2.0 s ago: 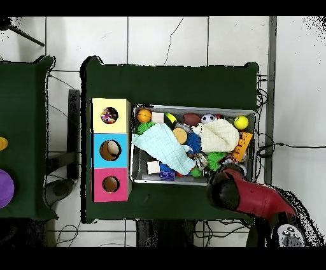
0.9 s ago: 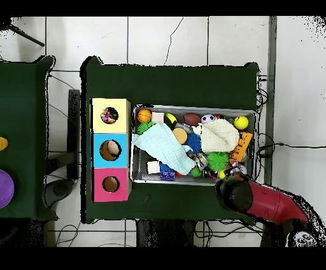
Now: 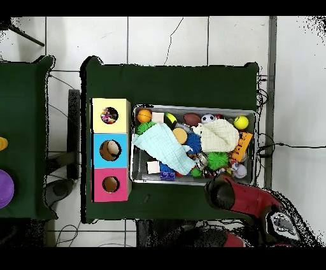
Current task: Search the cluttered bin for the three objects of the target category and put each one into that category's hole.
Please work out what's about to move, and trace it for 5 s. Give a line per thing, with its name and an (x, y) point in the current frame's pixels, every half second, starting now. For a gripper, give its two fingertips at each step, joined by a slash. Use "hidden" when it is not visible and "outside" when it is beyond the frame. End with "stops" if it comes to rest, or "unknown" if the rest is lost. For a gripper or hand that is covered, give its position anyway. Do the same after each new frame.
multicolored patterned beanbag: (234, 165) (234, 166) (234, 166) (234, 166) (232, 166) (231, 167) (233, 166) (237, 164) (238, 160) (234, 158) (227, 163)
long orange toy brick: (242, 147) (242, 146) (242, 146) (242, 145) (241, 143) (241, 143) (241, 143) (241, 142) (240, 141) stops
gripper: (225, 169)/(230, 177) (227, 169)/(233, 177) (229, 169)/(235, 177) (230, 166)/(236, 174) (229, 164)/(234, 170) (232, 165)/(233, 167) (234, 166)/(234, 166) (245, 168)/(245, 168) (248, 160)/(248, 160) (233, 160)/(233, 160) (221, 164)/(221, 164)

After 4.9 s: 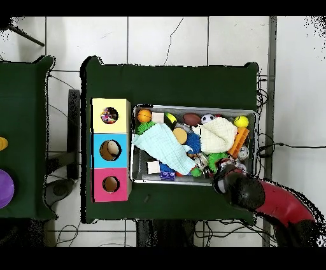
multicolored patterned beanbag: (229, 163) (218, 163) (205, 157) (198, 156) (189, 150) (172, 149) (158, 145) hidden hidden hidden hidden
gripper: (222, 164)/(222, 164) (219, 160)/(219, 160) (215, 157)/(215, 157) (210, 159)/(210, 159) (196, 152)/(196, 152) (181, 151)/(181, 151) (160, 149)/(160, 149) (145, 146)/(145, 146) (135, 131)/(135, 131) (135, 122)/(135, 122) (153, 122)/(160, 132)

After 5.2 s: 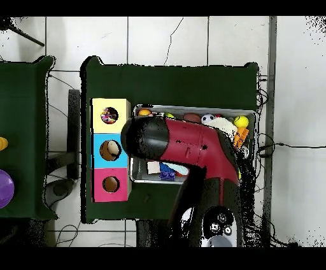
multicolored patterned beanbag: hidden hidden hidden hidden (160, 138) (161, 138) (159, 140) (158, 140) (159, 141) (160, 144) (161, 145)
gripper: (162, 124)/(168, 135) (168, 121)/(174, 131) (160, 124)/(167, 133) (154, 130)/(161, 139) (164, 132)/(169, 141) (166, 134)/(171, 143) (149, 135)/(154, 144) (147, 136)/(151, 145) (151, 135)/(155, 144) (153, 140)/(157, 148) (157, 144)/(157, 144)

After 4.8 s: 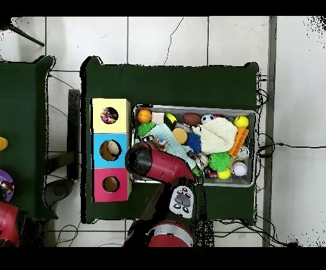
multicolored patterned beanbag: (161, 145) (161, 146) (161, 141) hidden hidden hidden hidden hidden hidden (114, 85) (116, 87)
gripper: (157, 144)/(157, 144) (156, 146)/(156, 146) (158, 146)/(158, 146) (160, 129)/(160, 129) (158, 109)/(158, 109) (147, 97)/(147, 97) (135, 86)/(135, 86) (121, 87)/(121, 87) (111, 85)/(111, 85) (108, 86)/(108, 86) (112, 87)/(112, 87)

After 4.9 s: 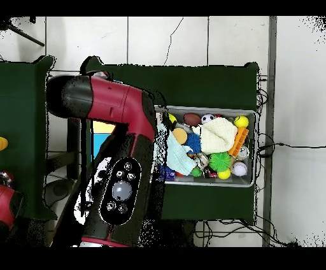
multicolored patterned beanbag: (116, 87) hidden (116, 97) (119, 100) (123, 104) (126, 105) (127, 106) (127, 109) (127, 111) (126, 112) (123, 112)
gripper: (112, 87)/(112, 87) (110, 88)/(110, 88) (109, 94)/(109, 94) (112, 99)/(112, 99) (117, 104)/(117, 104) (119, 104)/(119, 104) (121, 105)/(121, 105) (121, 107)/(121, 107) (122, 111)/(122, 111) (124, 112)/(124, 112) (125, 115)/(125, 115)

